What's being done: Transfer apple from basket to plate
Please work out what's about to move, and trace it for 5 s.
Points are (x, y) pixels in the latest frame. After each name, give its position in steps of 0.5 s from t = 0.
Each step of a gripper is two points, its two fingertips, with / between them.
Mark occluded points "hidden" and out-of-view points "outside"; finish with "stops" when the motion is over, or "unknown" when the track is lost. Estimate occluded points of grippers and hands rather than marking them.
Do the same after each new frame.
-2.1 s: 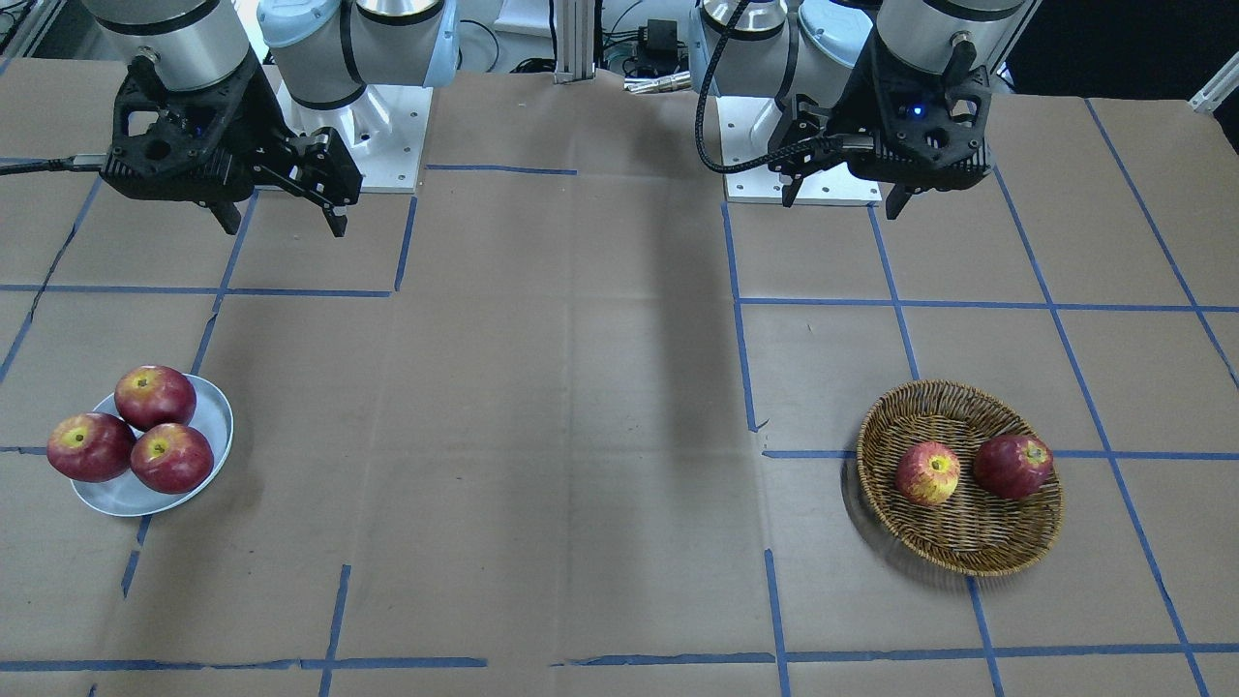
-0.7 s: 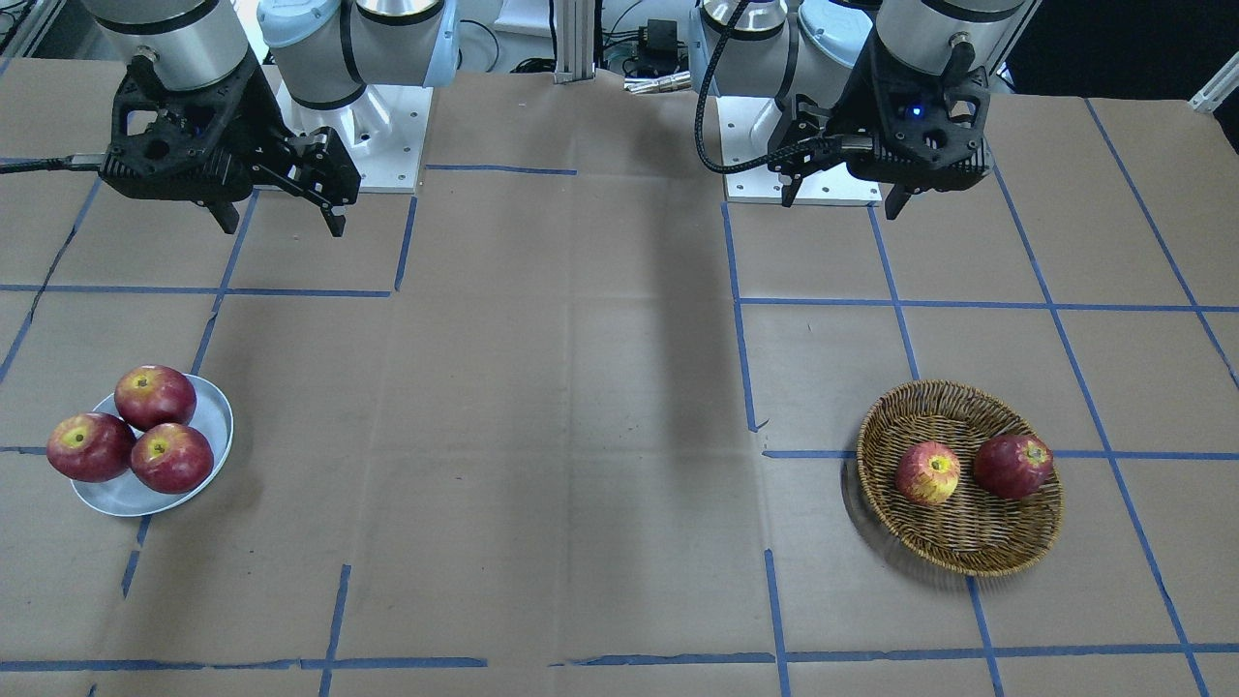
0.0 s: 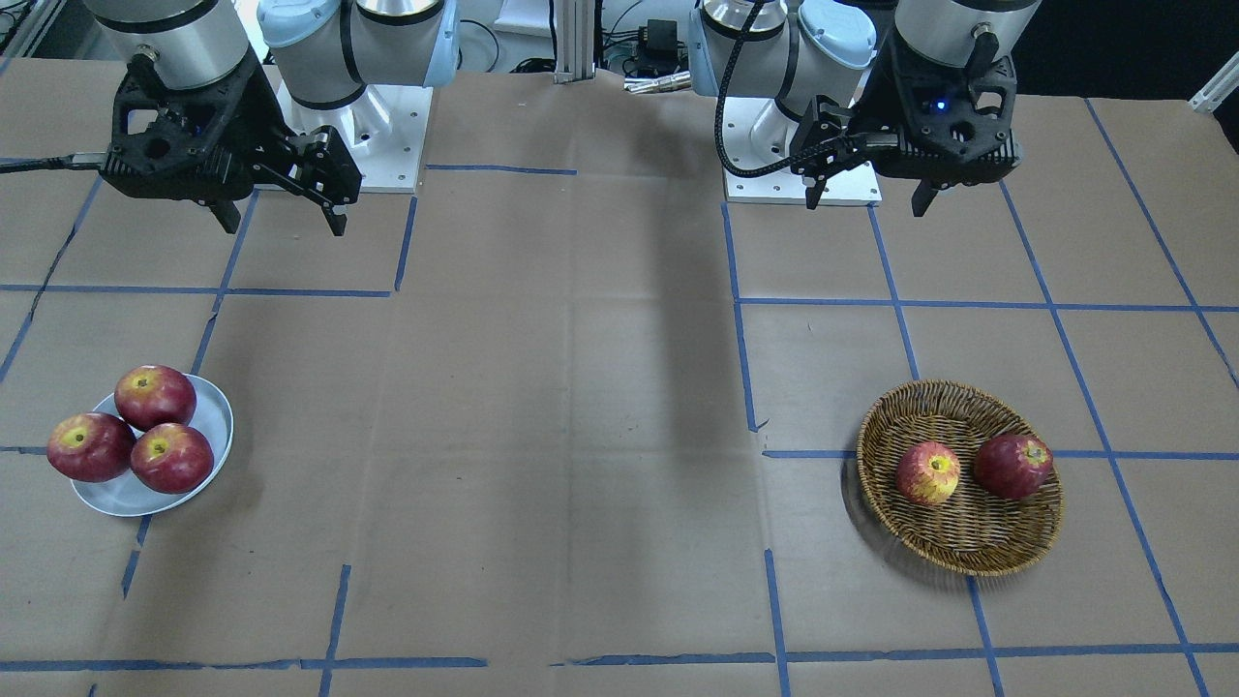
red-yellow apple: (929, 472) (929, 472) (929, 472) (929, 472) (929, 472) (929, 472) (929, 472) (930, 473) (931, 475) (898, 465) (830, 442)
robot's left gripper: (910, 213)/(813, 206) (951, 282)/(855, 260) (1022, 374)/(933, 348) (1018, 427)/(937, 402) (1004, 455)/(928, 430) (992, 471)/(919, 446) (982, 480)/(911, 456) (969, 489)/(900, 466) (950, 487)/(905, 472) (947, 481)/(907, 468) (879, 454)/(836, 445)

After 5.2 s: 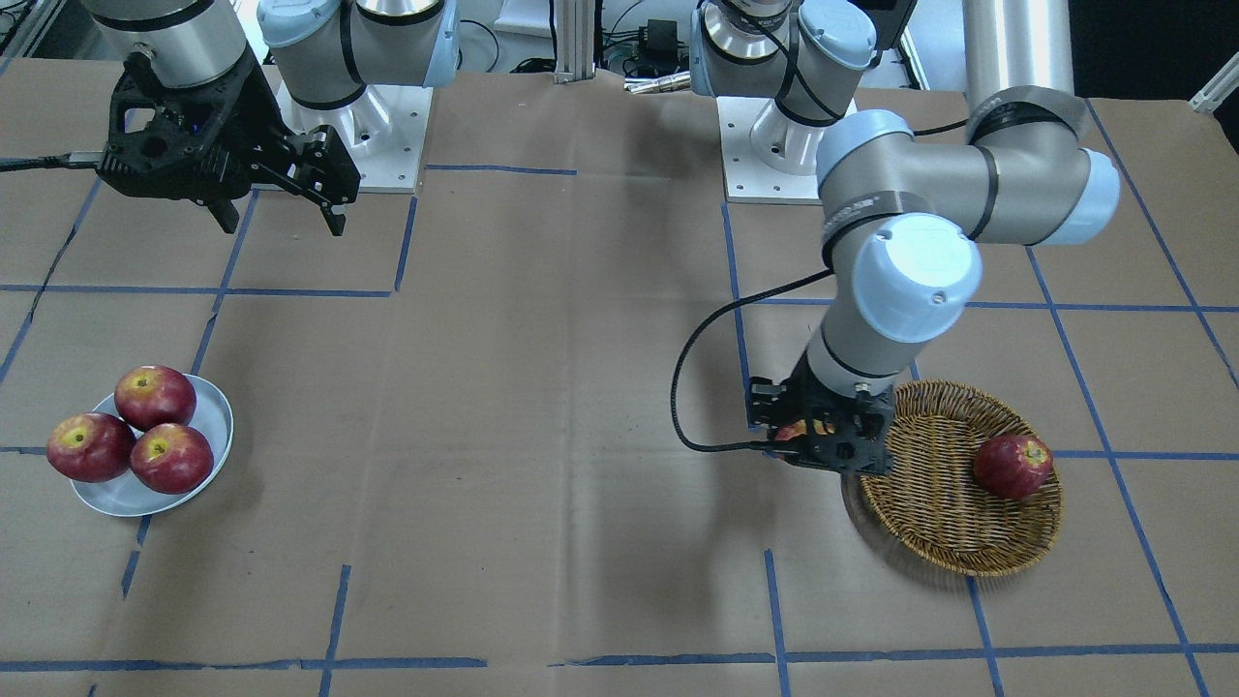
red-yellow apple: (802, 432) (648, 419) (608, 423) (580, 429) (553, 435) stops
robot's left gripper: (821, 440)/(777, 434) (665, 432)/(623, 429) (589, 442)/(549, 439) (574, 444)/(535, 442) (574, 445)/(535, 443) (583, 444)/(528, 441) (597, 438)/(524, 435) (660, 365)/(575, 360) (780, 289)/(685, 270) (871, 206)/(773, 185) (876, 202)/(779, 181)
robot's right gripper: (335, 228)/(238, 225) (335, 228)/(238, 225) (335, 228)/(238, 225) (336, 228)/(239, 226) (335, 228)/(238, 226) (335, 228)/(238, 225) (335, 228)/(238, 225) (335, 228)/(238, 226) (337, 228)/(240, 226) (349, 247)/(253, 242) (469, 329)/(380, 322)

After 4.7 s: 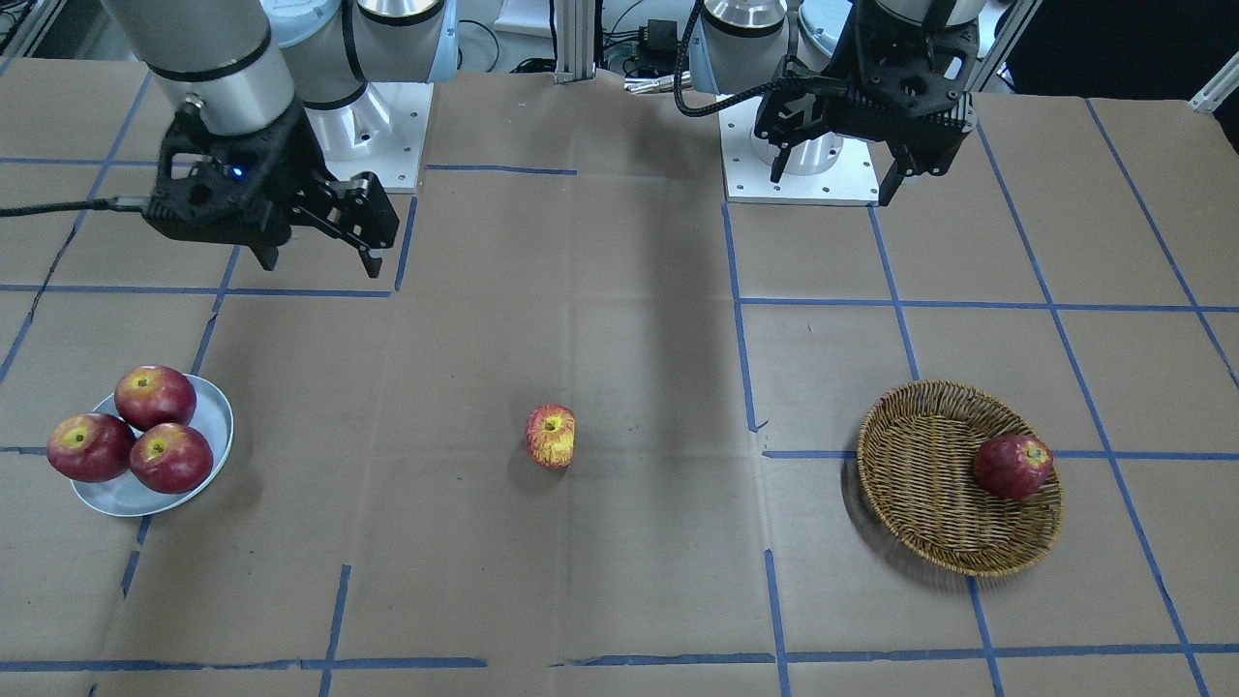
red-yellow apple: (550, 436) (550, 436) (550, 436) (550, 436) (550, 436) hidden hidden hidden (295, 397) (219, 402) (144, 407)
robot's right gripper: (379, 274)/(285, 267) (500, 348)/(413, 341) (566, 395)/(486, 388) (582, 421)/(509, 415) (583, 440)/(514, 435) (583, 448)/(516, 442) (567, 453)/(526, 450) (504, 419)/(457, 416) (294, 398)/(242, 398) (150, 382)/(98, 386) (127, 410)/(78, 416)

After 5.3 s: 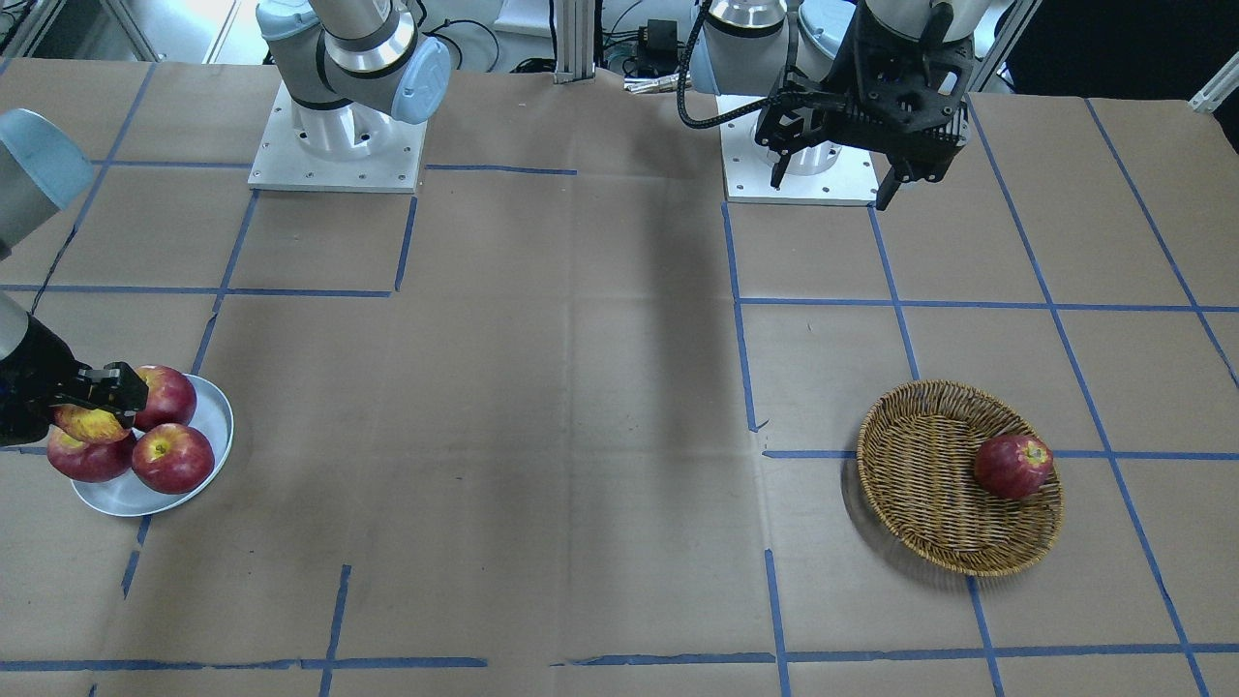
robot's right gripper: (131, 425)/(83, 431) (140, 429)/(91, 435) (145, 425)/(62, 436) (123, 404)/(26, 419) (151, 345)/(51, 357) stops

